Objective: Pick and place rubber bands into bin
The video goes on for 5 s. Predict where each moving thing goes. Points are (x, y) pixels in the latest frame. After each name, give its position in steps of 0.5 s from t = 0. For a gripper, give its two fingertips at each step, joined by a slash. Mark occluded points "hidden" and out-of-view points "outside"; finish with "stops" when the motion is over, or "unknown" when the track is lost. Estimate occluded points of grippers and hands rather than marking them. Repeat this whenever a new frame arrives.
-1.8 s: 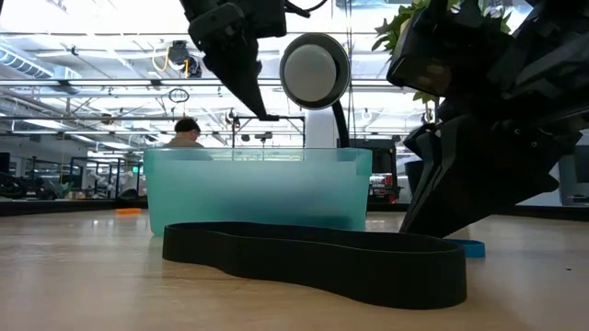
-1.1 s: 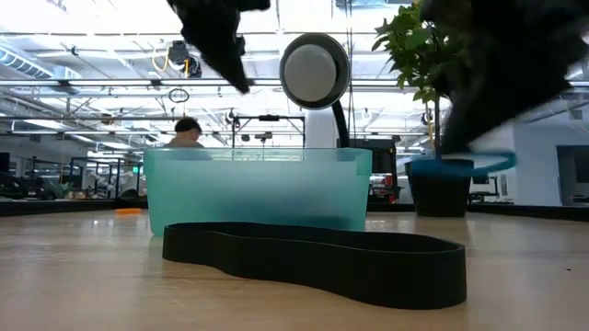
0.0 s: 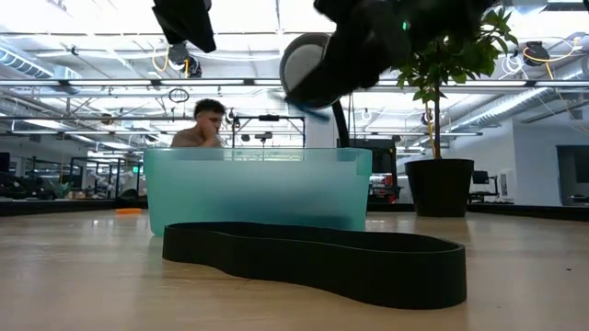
blue rubber band: (300, 106) (287, 179) (287, 188) (288, 198) (289, 208) (290, 218) (290, 218) (290, 218) (290, 218) (282, 221) (276, 222)
wide black rubber band: (315, 263) (315, 263) (315, 263) (315, 263) (315, 263) (315, 263) (315, 263) (315, 263) (314, 262) (298, 211) (271, 84)
translucent teal bin: (258, 191) (258, 191) (258, 191) (258, 191) (258, 191) (258, 191) (258, 191) (258, 191) (258, 191) (246, 192) (238, 192)
robot's left gripper: (211, 48)/(208, 36) outside outside outside outside outside (215, 114)/(198, 105) (205, 225)/(181, 226) (199, 254)/(178, 257) (165, 227)/(164, 227) outside
robot's right gripper: (287, 100)/(287, 100) (289, 164)/(289, 164) (289, 164)/(289, 164) (289, 164)/(288, 164) (289, 164)/(288, 161) (319, 73)/(317, 81) (355, 57)/(354, 64) (357, 62)/(356, 70) stops

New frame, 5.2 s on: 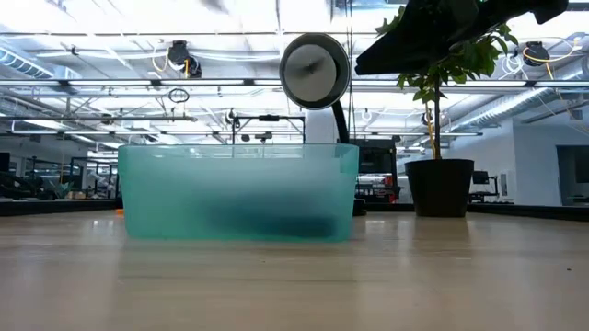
wide black rubber band: (260, 23) (244, 81) (250, 189) (254, 205) (257, 216) stops
robot's left gripper: outside (262, 37)/(262, 36) (255, 164)/(255, 164) (253, 186)/(251, 186) (245, 179)/(237, 182) (256, 99)/(246, 93) (274, 30)/(259, 6) (265, 10)/outside (207, 11)/outside (182, 39)/(169, 16) (184, 36)/(170, 13)
robot's right gripper: (358, 63)/(356, 69) (357, 62)/(356, 69) (357, 61)/(356, 70) (357, 61)/(357, 70) (356, 60)/(357, 70) (357, 41)/(356, 54) (448, 15)/(430, 31) outside outside outside outside

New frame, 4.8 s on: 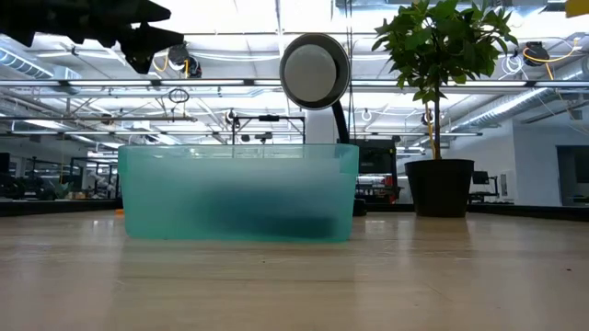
tan rubber band: hidden hidden hidden hidden hidden (408, 82) (320, 65) (274, 128) (255, 162) (251, 168) (244, 183)
robot's right gripper: outside outside outside outside outside (384, 33)/(384, 33) (319, 13)/(319, 13) (260, 96)/(260, 96) (271, 153)/(271, 153) (271, 156)/(273, 156) (267, 150)/(273, 152)

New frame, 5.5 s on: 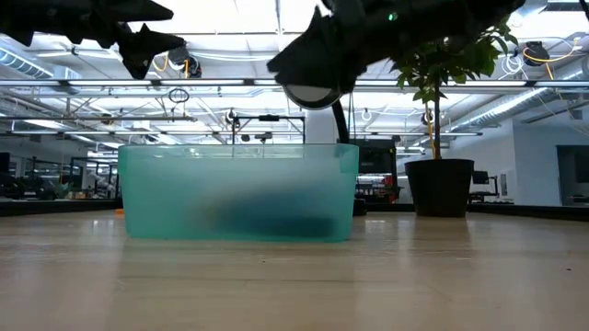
black rubber band: hidden hidden hidden hidden hidden hidden hidden hidden (227, 99) (236, 87) (247, 124)
robot's left gripper: (184, 39)/(172, 13) (188, 94)/(193, 84) (228, 140)/(232, 135) (253, 174)/(260, 171) (257, 198)/(265, 197) (253, 210)/(262, 209) (256, 210)/(257, 210) (240, 174)/(240, 174) (230, 92)/(230, 92) (249, 3)/(249, 3) (268, 89)/(268, 89)
robot's right gripper: (269, 73)/(276, 83) (286, 54)/(292, 65) (294, 57)/(297, 69) (298, 65)/(303, 77) (302, 71)/(307, 85) (303, 73)/(308, 86) (305, 76)/(310, 89) (315, 76)/(318, 88) (378, 47)/(371, 64) (410, 53)/(400, 71) (410, 52)/(400, 70)

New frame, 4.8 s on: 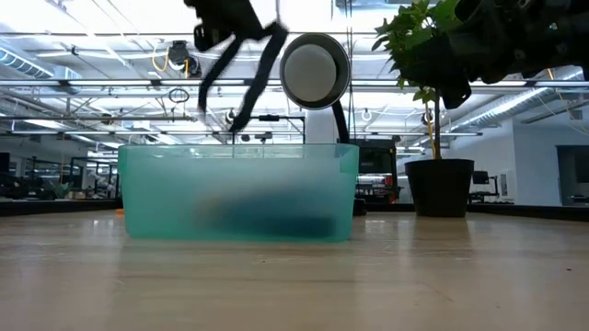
black rubber band: (242, 78) (255, 174) (269, 192) (269, 195) stops
robot's left gripper: (261, 32)/(262, 31) (268, 154)/(268, 154) (288, 156)/(291, 154) (284, 159)/(290, 152) (245, 105)/(250, 92) (162, 107)/(177, 107) (145, 162)/(164, 161) (125, 191)/(146, 191) (118, 213)/(140, 214) (121, 218)/(133, 219) (127, 219)/(128, 219)
robot's right gripper: (410, 54)/(400, 71) (410, 49)/(400, 67) (409, 48)/(400, 67) (409, 45)/(399, 65) (408, 42)/(399, 62) (402, 47)/(396, 66) (398, 52)/(394, 69) (392, 58)/(390, 74) stops

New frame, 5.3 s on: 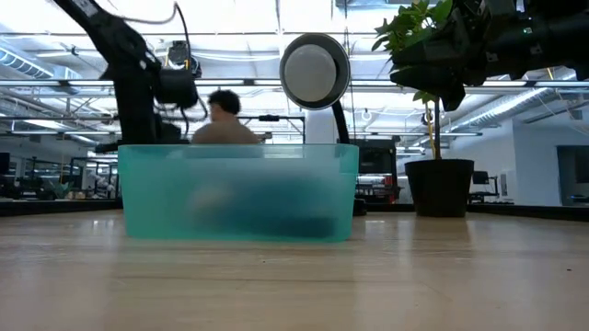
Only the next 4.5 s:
orange rubber band: hidden (191, 119) (233, 85) hidden hidden hidden hidden hidden hidden hidden
robot's left gripper: (143, 196)/(144, 196) (194, 120)/(195, 119) (235, 80)/(235, 79) (257, 151)/(257, 151) (252, 191)/(253, 189) (249, 193)/(253, 187) (250, 146)/(255, 133) (200, 131)/(203, 129) (186, 159)/(187, 161) (201, 199)/(200, 203)

